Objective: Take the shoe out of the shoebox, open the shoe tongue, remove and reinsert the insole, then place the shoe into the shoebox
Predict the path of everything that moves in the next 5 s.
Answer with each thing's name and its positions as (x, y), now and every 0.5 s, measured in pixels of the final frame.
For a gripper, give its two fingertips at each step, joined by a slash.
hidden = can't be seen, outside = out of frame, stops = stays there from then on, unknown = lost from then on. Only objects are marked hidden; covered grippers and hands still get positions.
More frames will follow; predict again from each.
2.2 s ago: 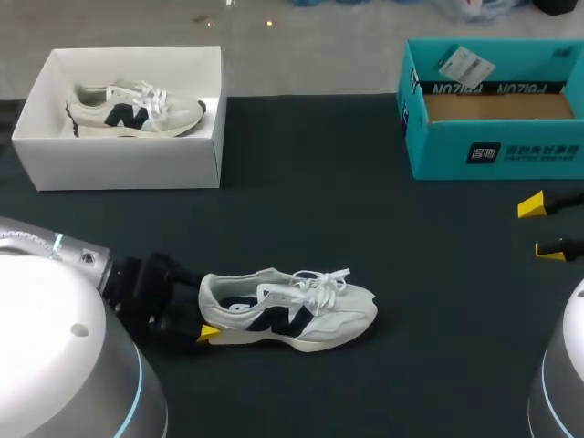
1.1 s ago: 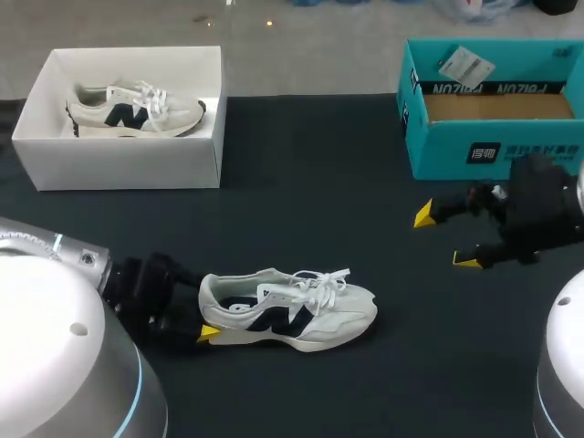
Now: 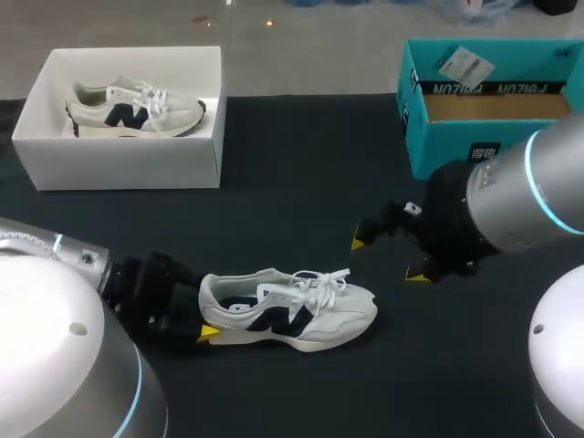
robot's right gripper: (358, 246)/(407, 273) (321, 246)/(374, 269) (289, 257)/(343, 276) (279, 266)/(332, 284) (272, 273)/(324, 287) (249, 287)/(300, 293) (239, 296)/(291, 295) (252, 287)/(303, 277) (241, 300)/(289, 282) (251, 307)/(295, 284) (259, 305)/(300, 280)

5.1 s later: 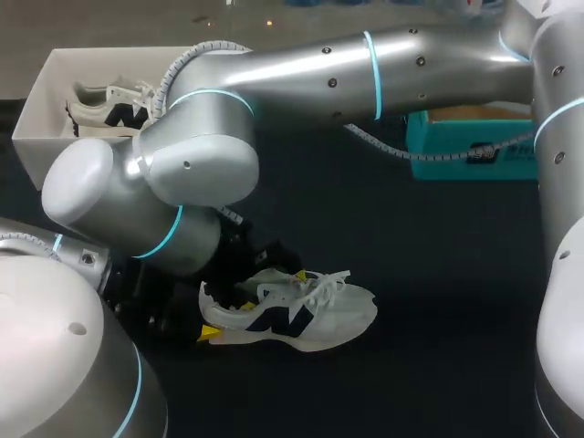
robot's right gripper: (260, 304)/(301, 278) (251, 303)/(293, 279) (260, 302)/(301, 279) (280, 297)/(308, 281) (293, 285)/(306, 277) (297, 281)/(298, 280) (310, 277)/(312, 276) (312, 278)/(314, 278) (326, 283)/(328, 283) (335, 282)/(336, 282) (360, 277)/(361, 277)

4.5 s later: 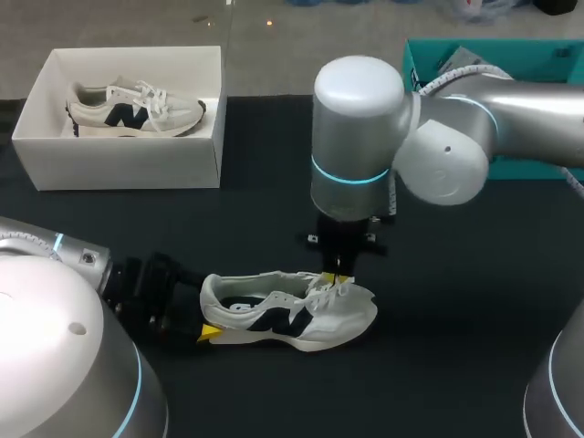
robot's right gripper: (335, 282)/(336, 282) (360, 277)/(361, 277) (358, 283)/(375, 289) (340, 254)/(389, 269) (314, 227)/(365, 249) (304, 242)/(357, 254) (292, 244)/(345, 243) (266, 247)/(307, 224) (268, 240)/(273, 233) (275, 240)/(275, 240) (260, 258)/(260, 258)

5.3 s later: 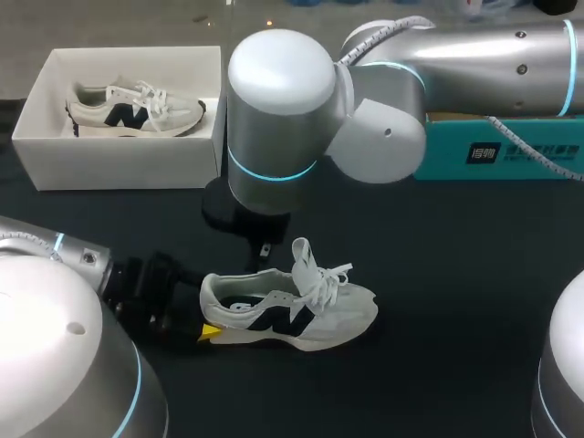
black insole: (288, 316) (288, 316) (288, 316) (288, 316) (288, 316) (288, 316) (288, 316) (288, 315) (288, 315) (286, 311) (282, 304)
robot's right gripper: (259, 260)/(259, 260) (262, 286)/(262, 286) (275, 302)/(275, 302) (266, 304)/(266, 304) (269, 302)/(269, 302) (270, 309)/(272, 302) (269, 316)/(273, 303) (271, 318)/(272, 316) (272, 316)/(273, 315) (274, 303)/(275, 301) (275, 288)/(276, 287)

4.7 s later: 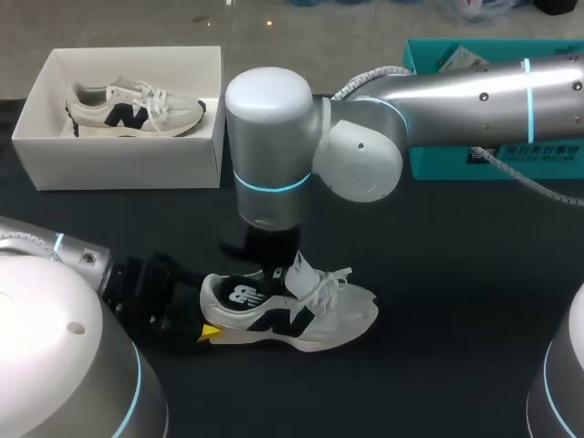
black insole: (285, 308) (280, 301) (279, 299) (277, 300) (263, 285) (248, 256) (243, 202) (251, 193) (245, 165) (284, 146) (333, 132)
robot's right gripper: (278, 299)/(278, 298) (264, 283)/(265, 282) (262, 295)/(268, 276) (263, 290)/(265, 286) (246, 271)/(246, 270) (234, 238)/(234, 237) (233, 173)/(233, 173) (250, 171)/(250, 171) (246, 143)/(246, 142) (279, 110)/(280, 110) (342, 101)/(343, 101)

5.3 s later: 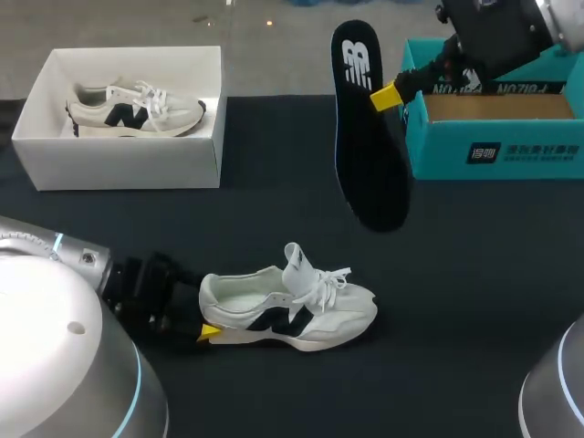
black insole: (370, 129) (389, 138) (396, 142) stops
robot's left gripper: (225, 296)/(220, 331) (225, 296)/(220, 331) (225, 296)/(220, 331) (225, 296)/(220, 331) (219, 294)/(212, 335) (207, 273)/(202, 317) (195, 263)/(188, 308) (202, 253)/(193, 297) (207, 239)/(206, 277) (235, 237)/(237, 278) (249, 240)/(253, 282)
robot's right gripper: (375, 104)/(375, 104) (397, 111)/(397, 111) (409, 120)/(409, 120) stops

